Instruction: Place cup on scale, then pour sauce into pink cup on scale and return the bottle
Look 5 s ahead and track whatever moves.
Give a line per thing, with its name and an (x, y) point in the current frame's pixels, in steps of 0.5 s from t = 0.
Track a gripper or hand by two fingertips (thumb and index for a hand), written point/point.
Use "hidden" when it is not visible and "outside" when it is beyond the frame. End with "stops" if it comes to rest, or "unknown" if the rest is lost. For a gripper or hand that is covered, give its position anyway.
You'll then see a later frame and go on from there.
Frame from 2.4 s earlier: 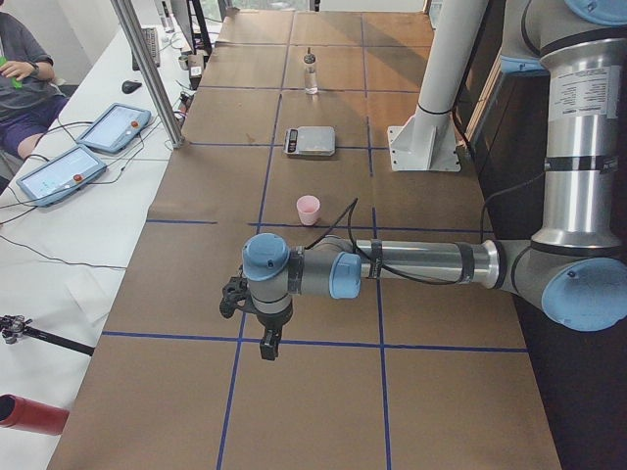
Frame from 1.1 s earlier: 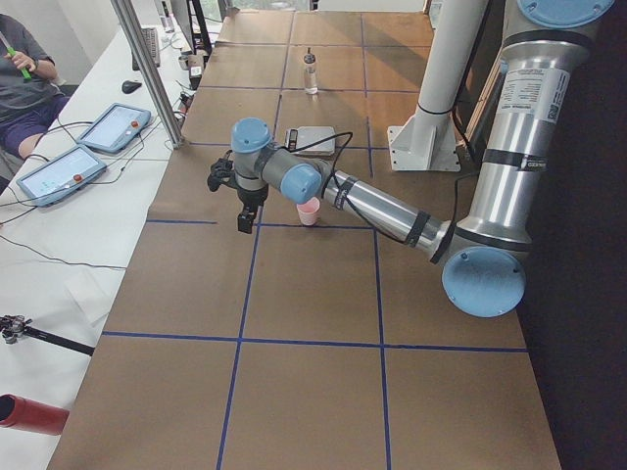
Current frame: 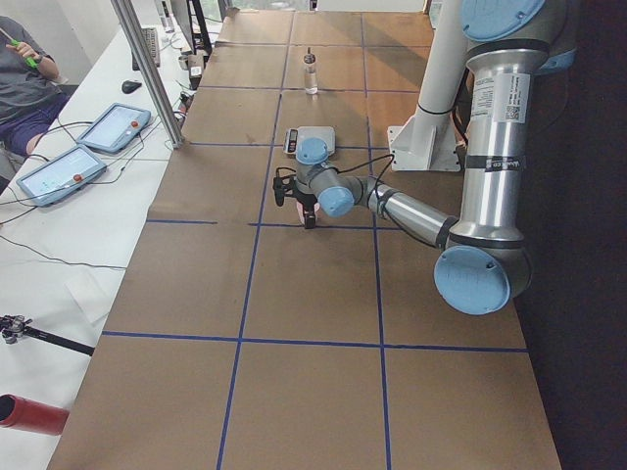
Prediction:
pink cup: (309, 211) (309, 211) (305, 193) (302, 173) (298, 153) (302, 144) (307, 134) (310, 129) stops
green-handled stick: (22, 52) (17, 48) (20, 47) (23, 46) (26, 46) (35, 47) (44, 48) stops
hand on the left: (32, 146)/(28, 153) (32, 146)/(28, 153) outside outside outside outside outside (16, 142)/(18, 151) (11, 143)/(13, 151) (7, 143)/(9, 151) outside
hand on the right: (16, 44)/(7, 46) (11, 38)/(3, 41) (14, 37)/(6, 40) (18, 37)/(9, 39) (22, 37)/(13, 39) (31, 38)/(23, 41) (41, 39)/(33, 42) (46, 40)/(37, 43) (45, 40)/(36, 42) stops
robot's left gripper: (308, 227)/(305, 205) (314, 228)/(312, 206) (314, 225)/(313, 211) (311, 210)/(311, 209) (303, 159)/(302, 158) (316, 128)/(315, 127) (316, 128)/(316, 128) (318, 133)/(314, 127) (320, 124)/(312, 108) (297, 125)/(292, 106) (277, 139)/(275, 119)
robot's right gripper: (317, 8)/(315, 1) (316, 8)/(315, 1) (316, 7)/(314, 0) (316, 7)/(314, 0) (316, 7)/outside (315, 7)/outside (315, 7)/outside (315, 7)/outside (311, 4)/outside (321, 11)/(322, 6) (332, 34)/(334, 27)

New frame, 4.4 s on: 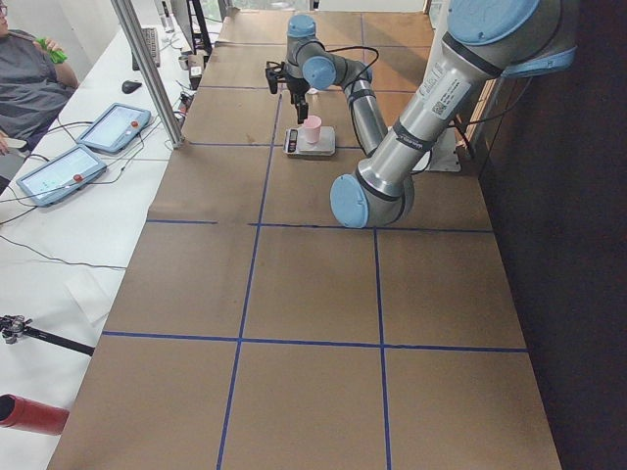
green-handled stick: (47, 49) (44, 48) (42, 47) (40, 47) (39, 46) (37, 47) stops
hand on the right: (44, 39)/(34, 42) (41, 38)/(32, 41) (38, 37)/(29, 40) (35, 37)/(26, 40) (32, 36)/(24, 40) (31, 38)/(24, 44) (29, 39)/(24, 48) stops
robot's left gripper: (301, 124)/(295, 105) (280, 137)/(278, 117) (261, 159)/(263, 139) (258, 183)/(263, 163) (258, 189)/(264, 169) (258, 190)/(264, 170) (258, 190)/(264, 170) (257, 189)/(263, 169) (257, 187)/(263, 167) (257, 188)/(263, 167) (244, 208)/(257, 189)
robot's right gripper: (318, 9)/(319, 4) (332, 29)/(333, 23) (330, 57)/(332, 46) (323, 70)/(324, 58) (320, 77)/(321, 64) (319, 82)/(319, 69) (314, 81)/(314, 67) (308, 84)/(310, 70) (305, 82)/(305, 72) (303, 78)/(301, 67) (298, 78)/(295, 65)

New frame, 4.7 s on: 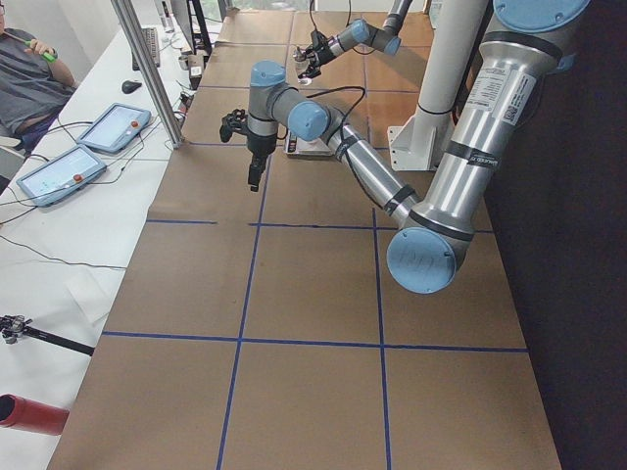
clear glass sauce bottle: (303, 68) (304, 73) (305, 79) (306, 84) (305, 85) (304, 85) (304, 86) (305, 88) (304, 86) (302, 82) (300, 77)
hand on the right: (30, 42)/(25, 51) (30, 42)/(25, 51) (30, 43)/(24, 52) (29, 43)/(23, 52) (28, 43)/(23, 51) (28, 42)/(23, 51) (27, 41)/(23, 50) (27, 40)/(23, 49) (29, 38)/(23, 46) (31, 36)/(24, 42) (33, 34)/(25, 37)
robot's left gripper: (254, 191)/(262, 171) (234, 225)/(250, 206) (220, 260)/(241, 240) (219, 271)/(240, 250) (220, 274)/(240, 252) (220, 275)/(241, 253) (220, 274)/(240, 253) (217, 271)/(239, 250) (216, 269)/(237, 248) (211, 266)/(233, 245) (210, 258)/(232, 237)
robot's right gripper: (301, 78)/(299, 66) (298, 79)/(294, 65) (304, 86)/(300, 71) (302, 87)/(298, 74) (301, 86)/(297, 75) (298, 81)/(294, 73) (297, 81)/(293, 72) (299, 89)/(295, 77) (302, 97)/(298, 82) (302, 94)/(299, 80) (298, 87)/(297, 78)

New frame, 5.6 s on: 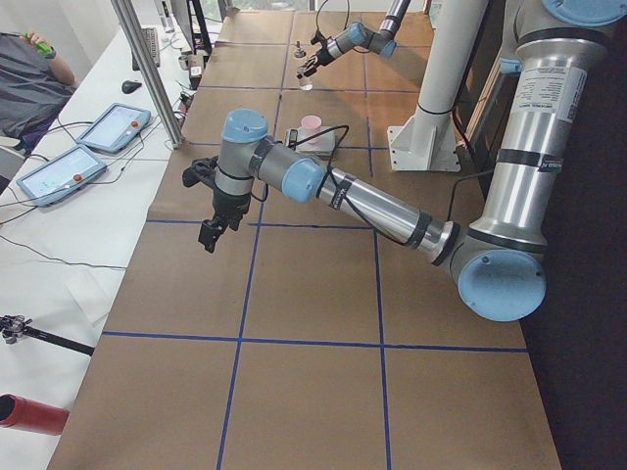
green-handled stick: (35, 43) (35, 43) (35, 43) (34, 43) (34, 43) (34, 43) (34, 43) (47, 33) (45, 30) (41, 27) (39, 24)
hand on the right: (29, 34)/(22, 37) (28, 34)/(20, 38) (27, 34)/(18, 38) (26, 34)/(18, 38) (26, 34)/(18, 38) (27, 34)/(18, 38) (27, 34)/(19, 38) (45, 24)/(38, 30) (45, 20)/(37, 25) (42, 18)/(32, 21) (40, 15)/(31, 18)
robot's left gripper: (210, 251)/(233, 231) (211, 249)/(233, 229) (211, 250)/(233, 230) (211, 249)/(233, 229) (211, 250)/(234, 230) (211, 249)/(234, 229) (211, 249)/(234, 229) (211, 251)/(234, 231) (215, 258)/(237, 237) (228, 300)/(249, 273) (241, 332)/(262, 303)
robot's right gripper: (300, 78)/(302, 71) (300, 75)/(302, 67) (299, 77)/(301, 69) (300, 79)/(302, 71) (303, 81)/(305, 70) (311, 83)/(313, 72) (332, 77)/(332, 63) (332, 46)/(330, 33) (319, 12)/(314, 2) stops

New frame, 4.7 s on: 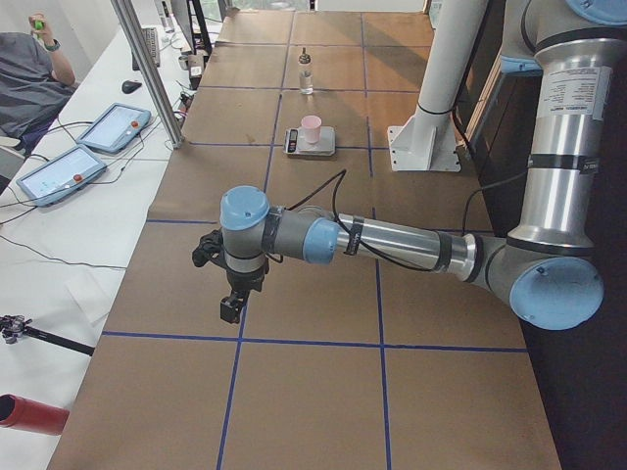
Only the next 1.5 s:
green-handled stick: (39, 26) (38, 22) (37, 17) (36, 13)
robot's left gripper: (235, 319)/(256, 290) (244, 340)/(265, 310) (247, 349)/(266, 318) (247, 350)/(266, 318)

